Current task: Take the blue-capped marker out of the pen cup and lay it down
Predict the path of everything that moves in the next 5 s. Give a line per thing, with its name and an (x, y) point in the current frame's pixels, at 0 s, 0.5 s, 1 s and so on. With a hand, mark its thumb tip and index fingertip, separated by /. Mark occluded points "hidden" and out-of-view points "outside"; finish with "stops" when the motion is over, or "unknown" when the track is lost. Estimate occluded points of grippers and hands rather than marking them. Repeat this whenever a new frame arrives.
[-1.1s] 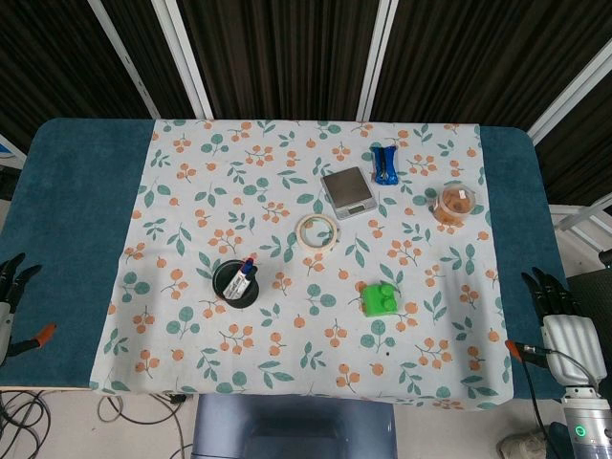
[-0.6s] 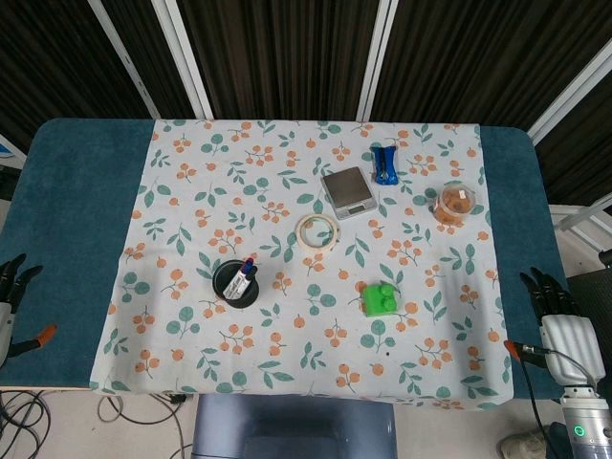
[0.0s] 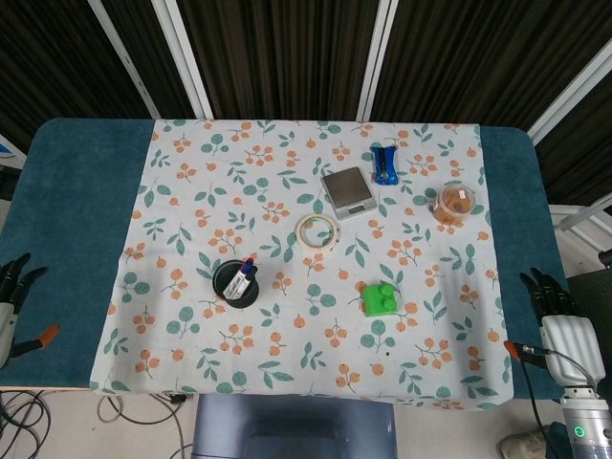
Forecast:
blue-capped marker: (238, 277) (238, 277) (238, 277) (238, 277) (238, 277) (238, 277) (238, 277) (238, 280) (237, 281) (234, 280) (218, 274)
left robot hand: (58, 325)/(48, 269) (88, 306)/(84, 256) (148, 282)/(153, 242) (194, 275)/(198, 243) (232, 281)/(236, 251) (239, 277)/(242, 255) (245, 275)/(248, 260) (247, 278)/(249, 268) (245, 278)/(245, 268) (239, 277)/(239, 267) (215, 270)/(215, 259)

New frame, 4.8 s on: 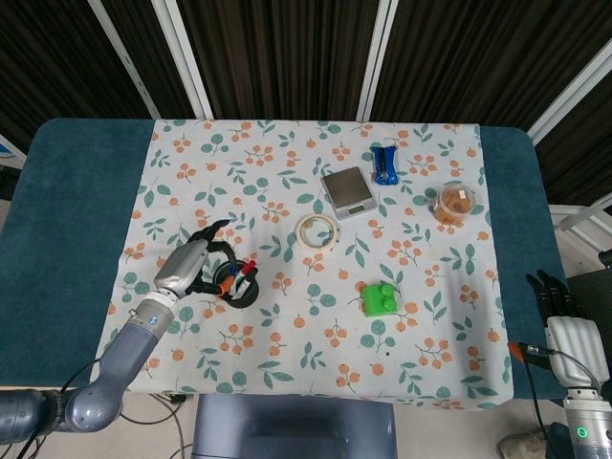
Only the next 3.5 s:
blue-capped marker: (232, 281) (196, 263) (163, 291) (181, 309) (194, 310) (201, 299) stops
left robot hand: (233, 276)/(233, 266) (188, 261)/(188, 250) (157, 287)/(157, 276) (174, 303)/(176, 292) (187, 299)/(190, 288) (187, 287)/(192, 256) (150, 267)/(148, 222) (89, 300)/(84, 253)

